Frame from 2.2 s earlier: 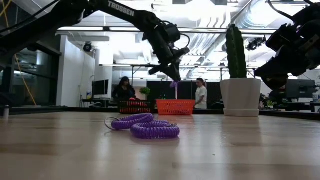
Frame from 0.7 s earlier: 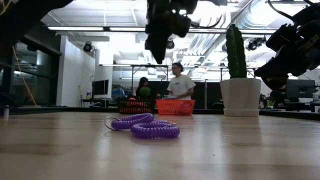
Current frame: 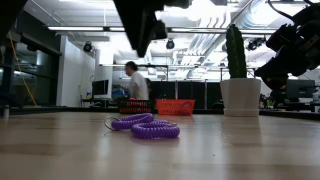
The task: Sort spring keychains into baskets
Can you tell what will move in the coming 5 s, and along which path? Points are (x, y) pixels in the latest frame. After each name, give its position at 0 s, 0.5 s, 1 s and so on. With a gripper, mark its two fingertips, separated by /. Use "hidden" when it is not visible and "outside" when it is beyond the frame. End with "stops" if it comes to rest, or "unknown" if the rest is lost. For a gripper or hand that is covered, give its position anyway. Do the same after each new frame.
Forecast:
purple spring keychain: (131, 122) (131, 122) (131, 122) (132, 114) (134, 95) (136, 76) (145, 63) (163, 60) (163, 73) (167, 82) (167, 87)
left gripper: (140, 57)/(143, 57) (132, 102)/(137, 102) (129, 114)/(136, 112) (128, 114)/(136, 112) (130, 95)/(137, 93) (132, 77)/(138, 74) (140, 64)/(145, 62) (159, 62)/(162, 60) (158, 75)/(161, 73) (163, 83)/(165, 82) (161, 87)/(164, 86)

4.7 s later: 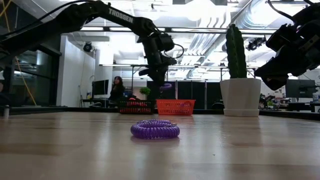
left gripper: (161, 87)/(163, 86) (162, 87)/(165, 86) (162, 86)/(167, 85) (163, 85)/(169, 83) (161, 75)/(167, 74) (159, 58)/(162, 58) (155, 60)/(158, 60) (152, 74)/(155, 73) (149, 88)/(151, 87) (151, 100)/(151, 98) (154, 112)/(150, 110)

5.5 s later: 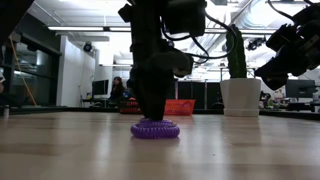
purple spring keychain: (155, 123) (154, 123) (154, 122) (157, 113) (165, 73) (167, 59) (164, 69) (167, 79) (177, 83) (179, 98) (180, 107)
left gripper: (157, 123)/(150, 122) (154, 123)/(151, 122) (155, 121)/(152, 120) (157, 112)/(155, 111) (161, 72)/(163, 71) (162, 59)/(165, 58) (159, 70)/(162, 69) (162, 79)/(165, 78) (172, 83)/(175, 83) (171, 85)/(176, 84) (168, 83)/(175, 81)

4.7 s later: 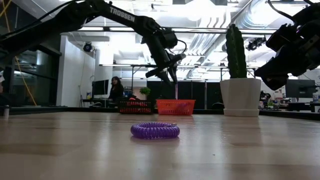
purple spring keychain: (155, 130) (155, 130) (155, 130) (155, 130) (155, 130) (156, 131) (156, 131) (156, 131) (154, 123) (158, 84) (157, 57)
left gripper: (170, 85)/(177, 84) (167, 82)/(174, 80) (164, 69)/(166, 69) (150, 67)/(152, 66) (150, 100)/(151, 98) (150, 112)/(152, 110) (151, 124)/(152, 121) (151, 133)/(152, 130) (150, 124)/(152, 122) (153, 82)/(155, 81) (155, 53)/(157, 52)

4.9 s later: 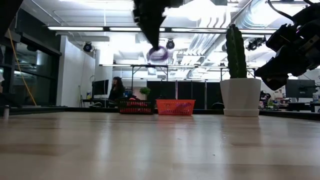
purple spring keychain: (158, 55) (155, 65) (163, 79) (168, 84) (169, 97) (169, 109) stops
left gripper: (155, 51)/(158, 50) (152, 65)/(155, 64) (160, 77)/(162, 76) (165, 84)/(167, 83) (167, 85)/(169, 83) (169, 83)/(171, 82) (180, 75)/(183, 74) (198, 65)/(200, 63) (180, 53)/(183, 51) (139, 41)/(142, 39) (99, 29)/(100, 26)

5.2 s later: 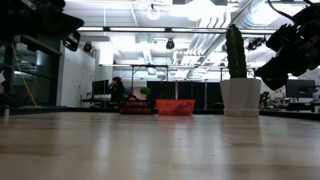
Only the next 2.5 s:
left gripper: (82, 24)/(84, 21) (70, 35)/(72, 33) (77, 41)/(78, 39) (79, 42)/(80, 40) stops

